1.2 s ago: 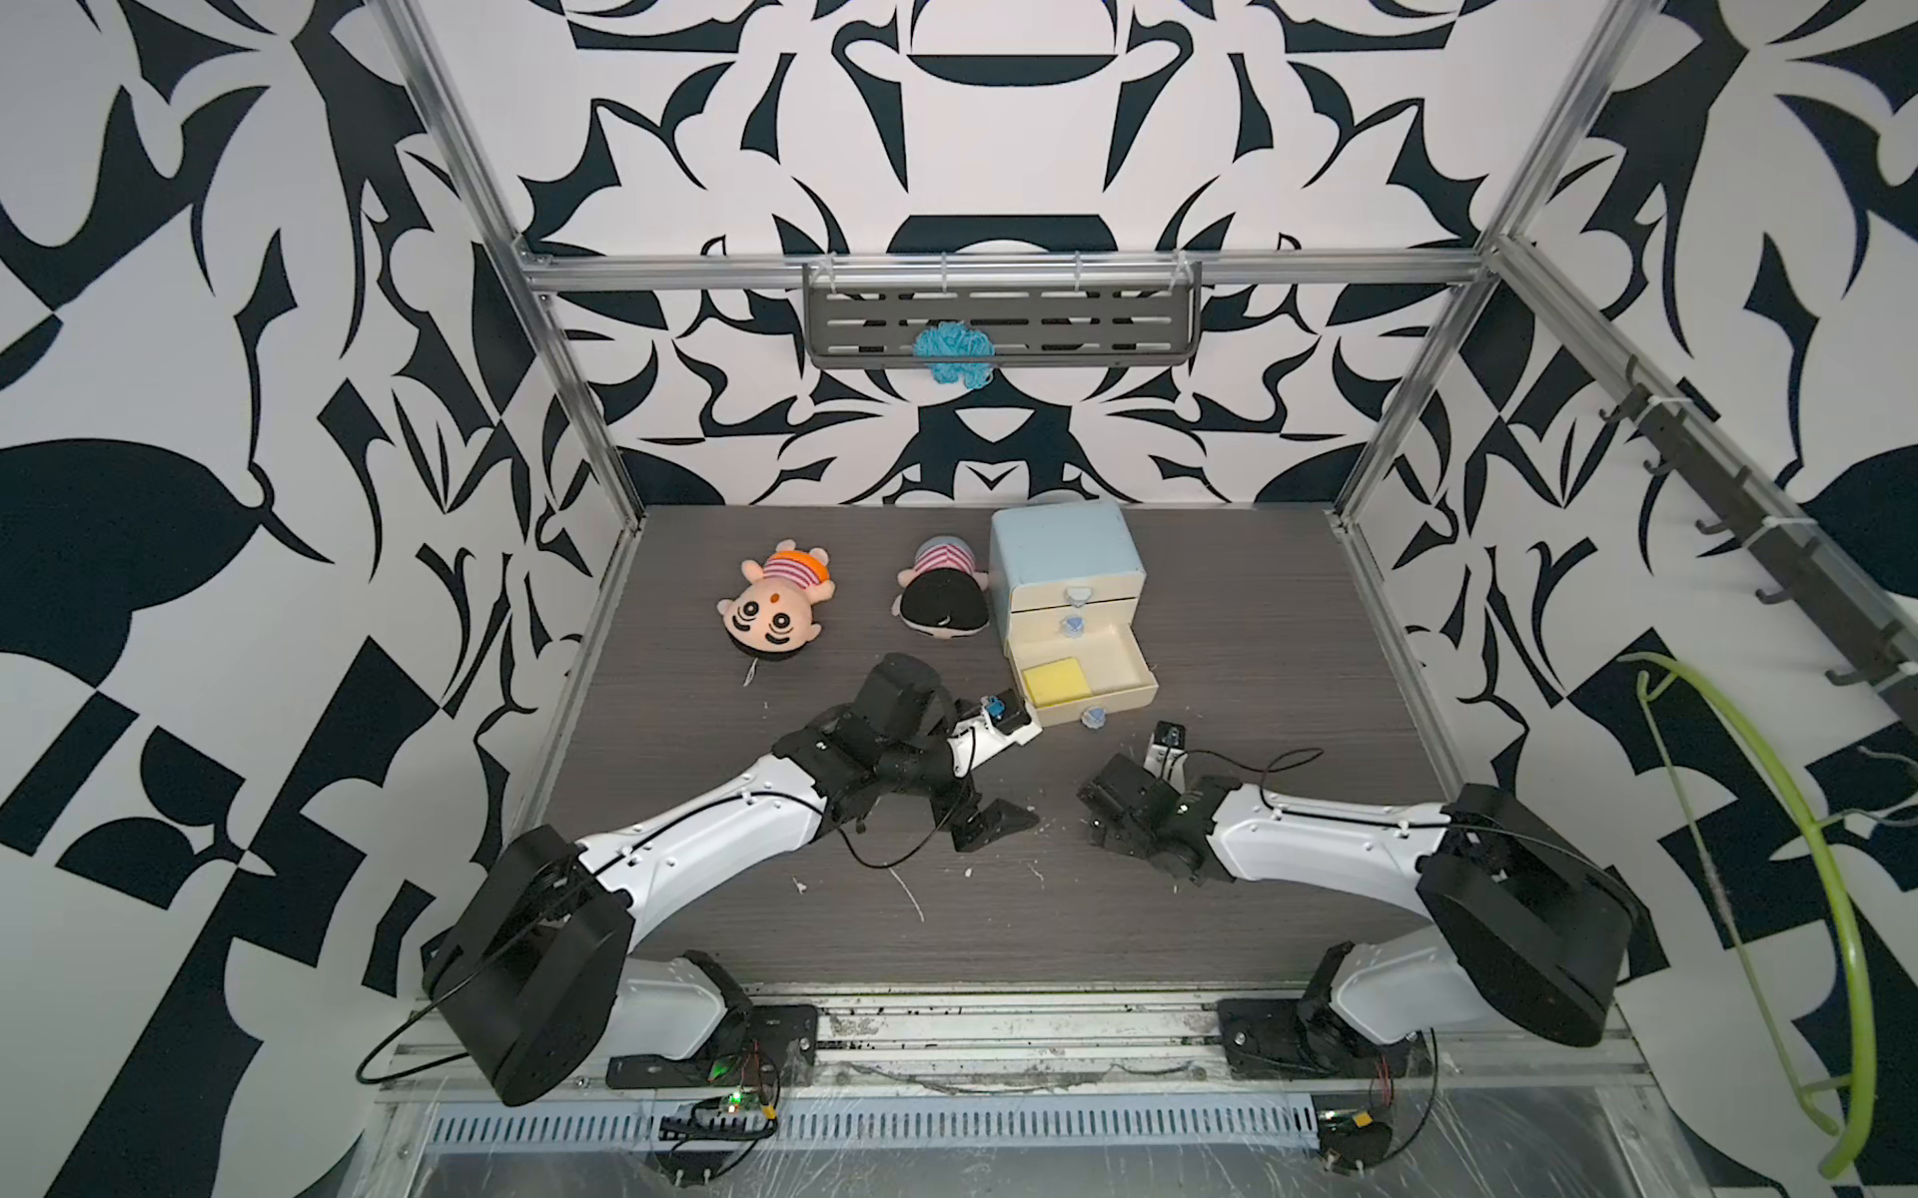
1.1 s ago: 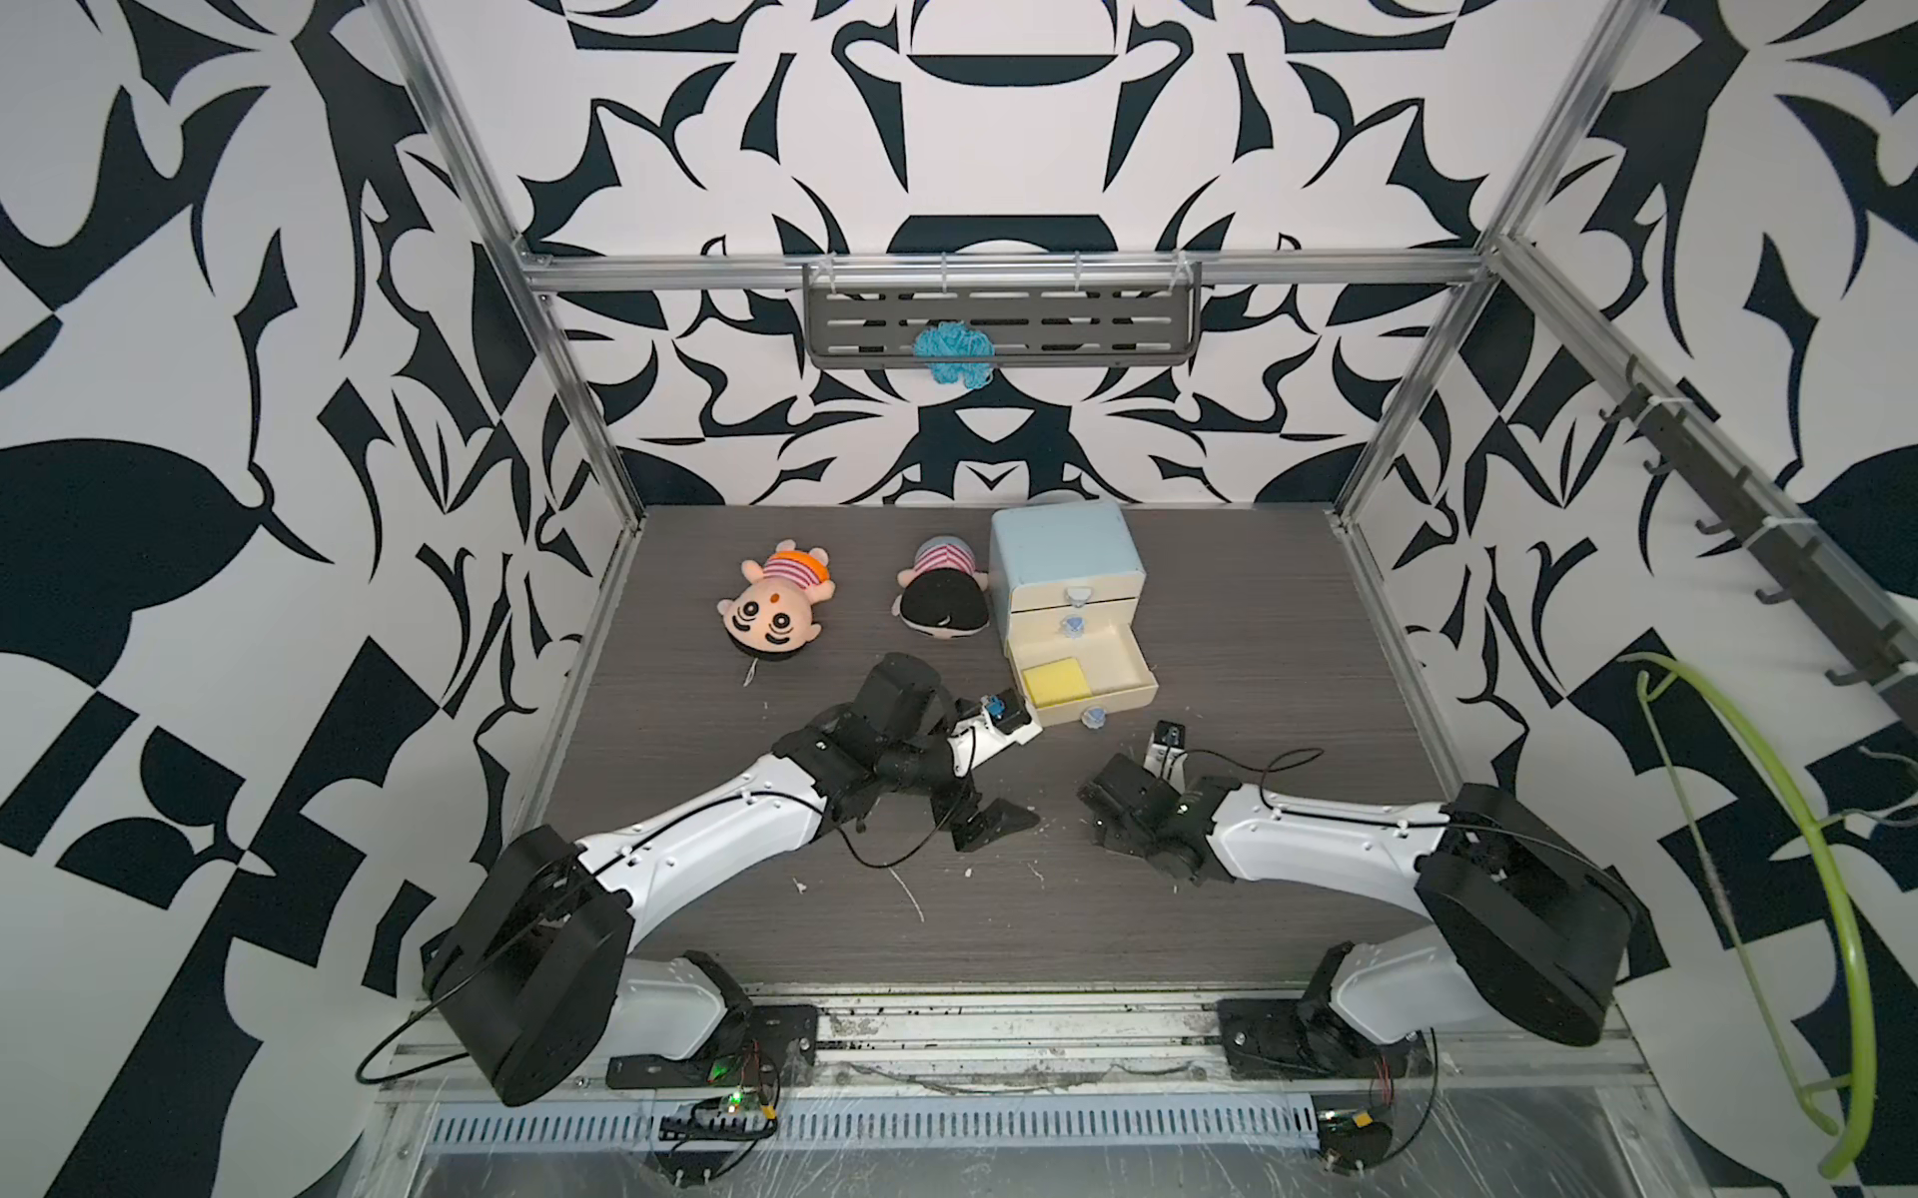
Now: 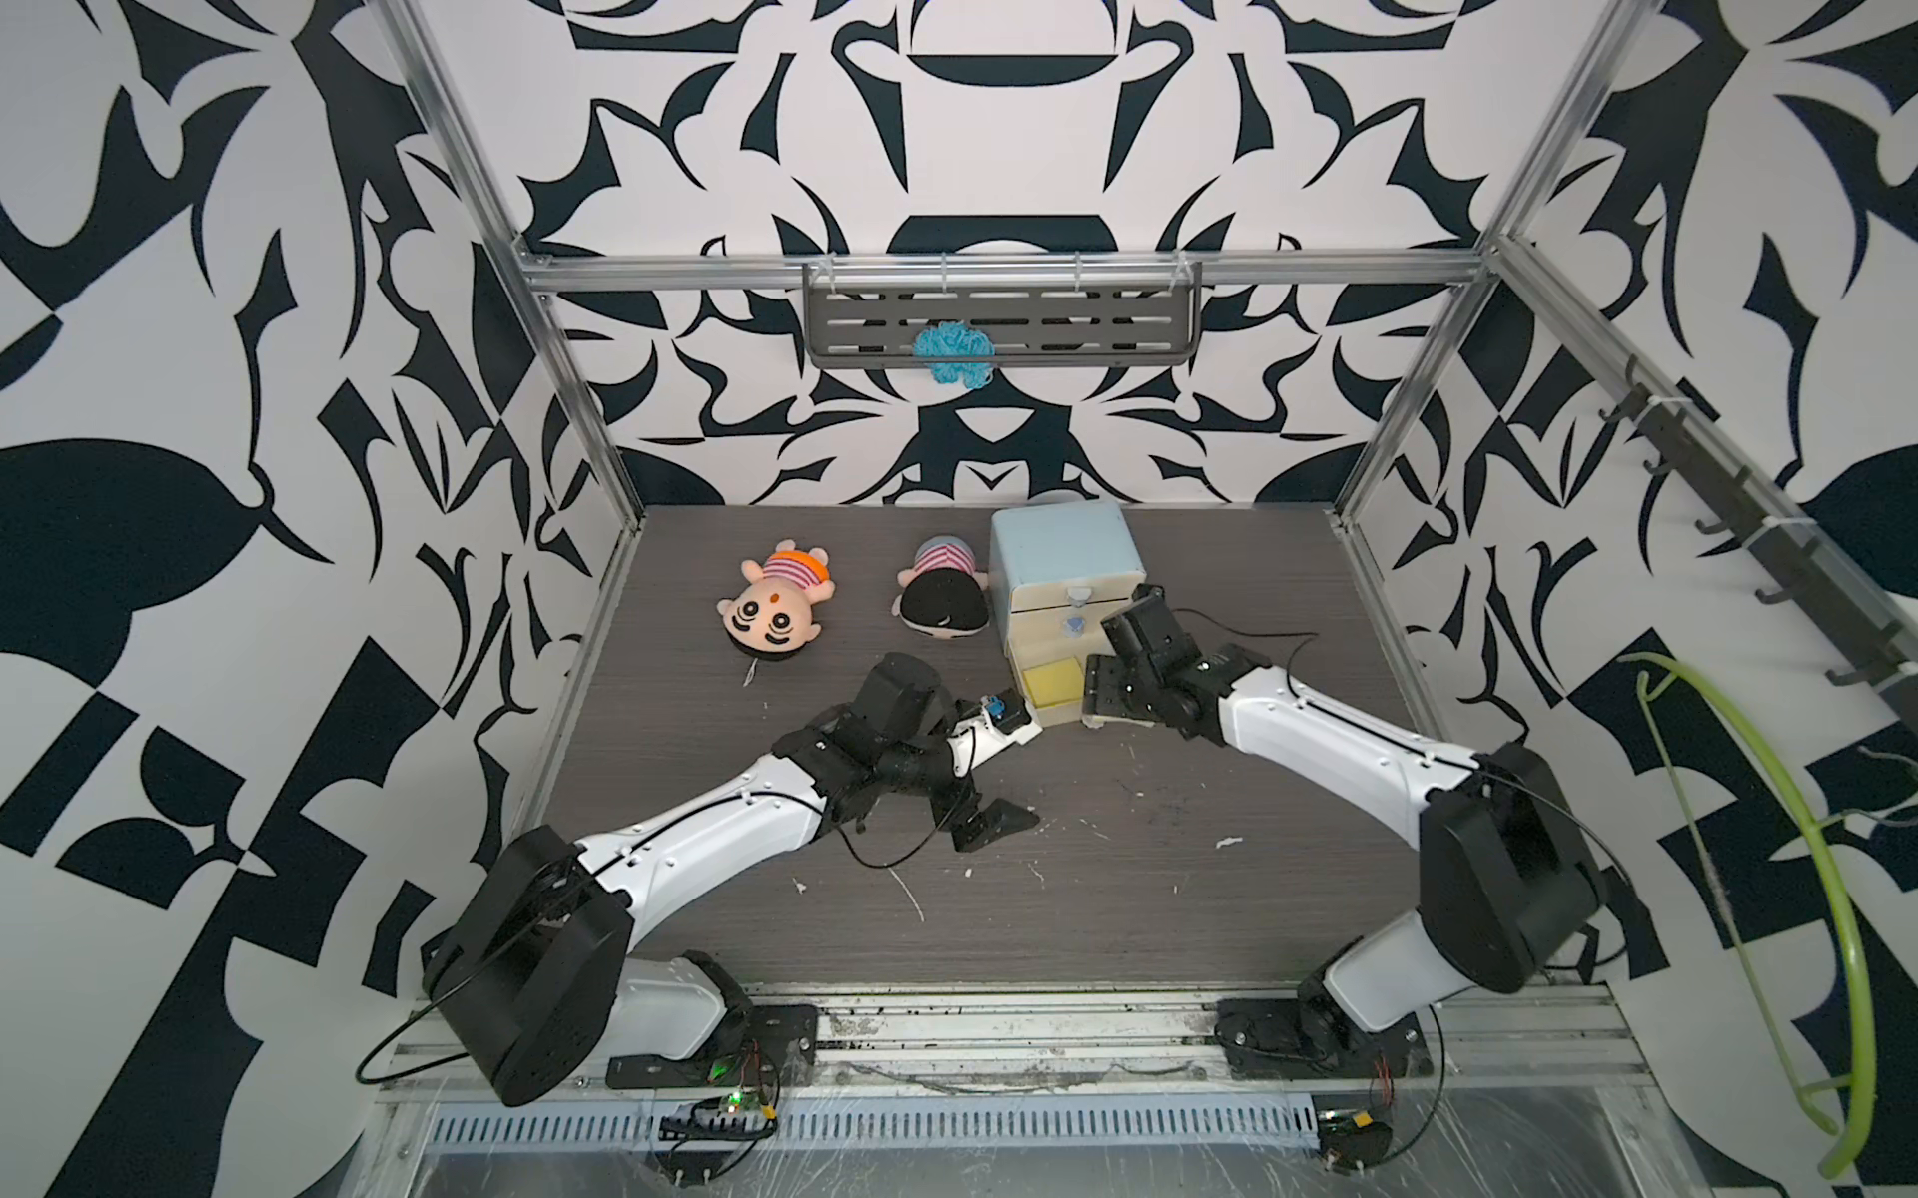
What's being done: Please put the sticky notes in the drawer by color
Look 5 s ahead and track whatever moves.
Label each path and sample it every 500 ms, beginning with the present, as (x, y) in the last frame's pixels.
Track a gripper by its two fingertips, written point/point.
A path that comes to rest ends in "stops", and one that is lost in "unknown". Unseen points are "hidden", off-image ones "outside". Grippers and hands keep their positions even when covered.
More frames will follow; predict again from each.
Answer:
yellow sticky note pad: hidden (1091, 677) (1085, 677) (1091, 677) (1093, 675) (1094, 674) (1092, 674) (1087, 668) (1080, 643) (1076, 628) hidden
yellow sticky note pad: (1055, 683) (1050, 683) (1046, 683) (1049, 683) (1049, 683) (1049, 683) (1049, 683) (1045, 675) (1038, 649) (1035, 634) hidden
cream drawer with blue knob: (1082, 677) (1082, 677) (1082, 677) (1082, 677) (1082, 677) (1082, 677) (1082, 677) (1078, 671) (1071, 649) (1070, 632) (1068, 624)
robot's left gripper: (1011, 745)/(1035, 821) (1010, 745)/(1035, 821) (1010, 746)/(1035, 821) (1010, 736)/(1039, 809) (1009, 601)/(1079, 621) (981, 565)/(1043, 545) (991, 580)/(1032, 560) stops
robot's right gripper: (1092, 684)/(1150, 690) (1070, 669)/(1123, 669) (1063, 662)/(1126, 661) (1077, 655)/(1143, 654) (1110, 741)/(1174, 734) (1088, 760)/(1134, 750) (1080, 746)/(1121, 737) (1076, 715)/(1099, 710) (1063, 690)/(1084, 687) (1054, 657)/(1079, 658) (1080, 657)/(1091, 659)

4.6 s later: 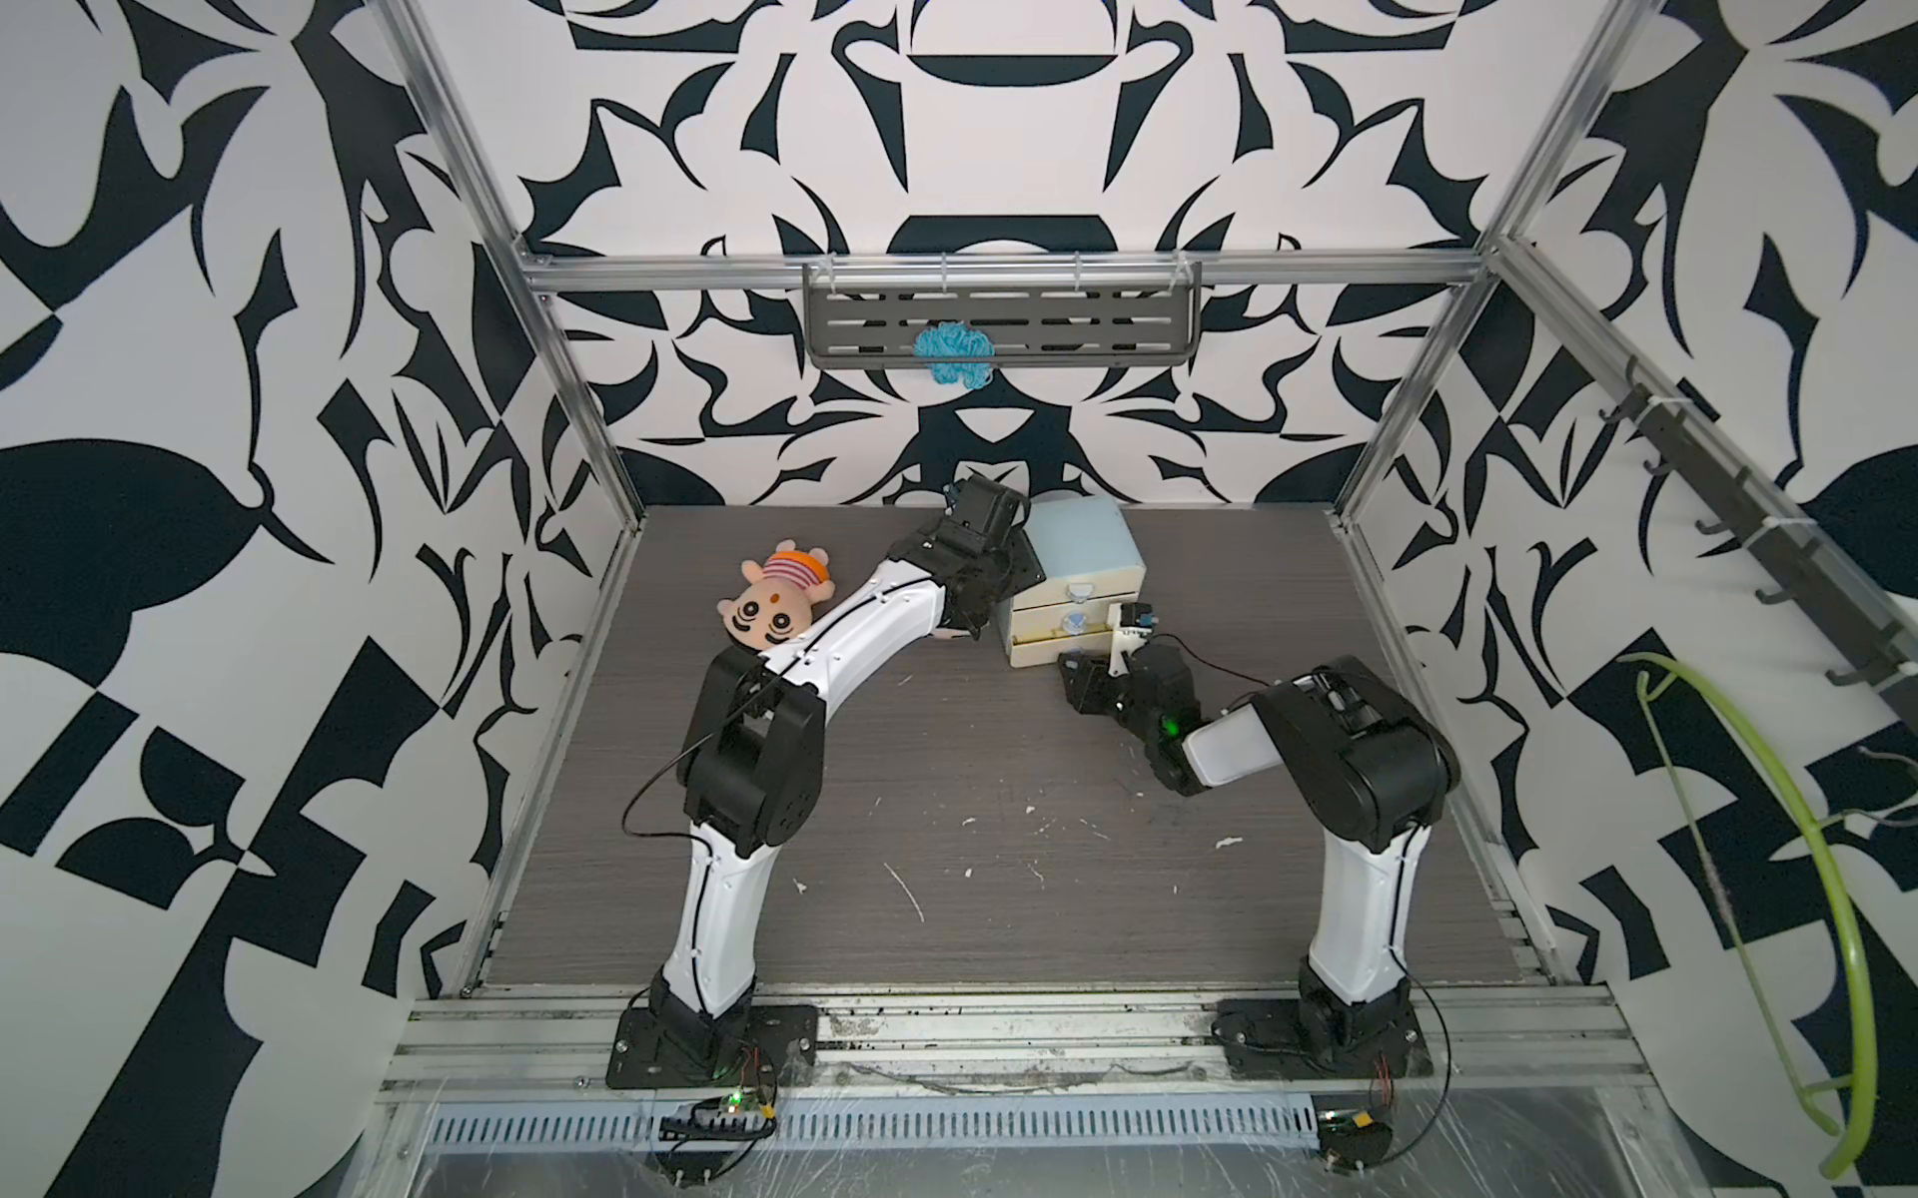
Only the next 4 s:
robot's left gripper: (1000, 580)/(1033, 563) (1000, 580)/(1033, 563) (998, 580)/(1032, 563) (999, 580)/(1033, 563) (985, 597)/(1035, 577) (898, 587)/(974, 589) (754, 664)/(834, 671) (727, 644)/(805, 650) (726, 694)/(799, 693)
robot's right gripper: (1058, 659)/(1083, 661) (1081, 654)/(1089, 655) (1076, 638)/(1080, 639) (1077, 619)/(1083, 621) (1072, 619)/(1096, 625) (1122, 629)/(1195, 622) (1200, 687)/(1279, 683) stops

